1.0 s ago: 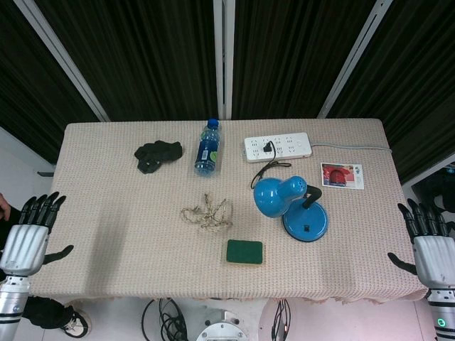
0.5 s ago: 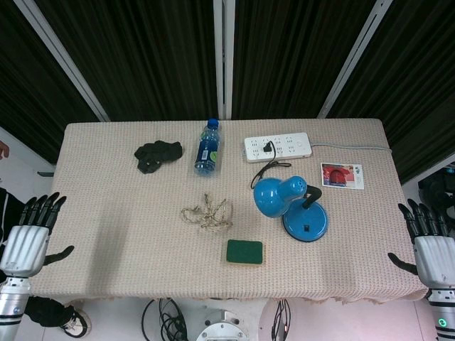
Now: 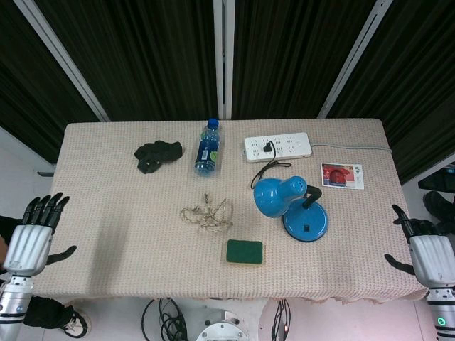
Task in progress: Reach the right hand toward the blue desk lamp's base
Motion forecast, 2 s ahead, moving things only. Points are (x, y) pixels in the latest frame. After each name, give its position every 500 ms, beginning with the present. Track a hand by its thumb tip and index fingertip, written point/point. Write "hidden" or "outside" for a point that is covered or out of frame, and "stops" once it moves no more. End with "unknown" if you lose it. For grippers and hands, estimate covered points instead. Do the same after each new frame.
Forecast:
right robot hand: (385, 255)/(393, 205) (352, 254)/(345, 220) (326, 254)/(311, 226) (322, 257)/(306, 227) (324, 251)/(310, 223)

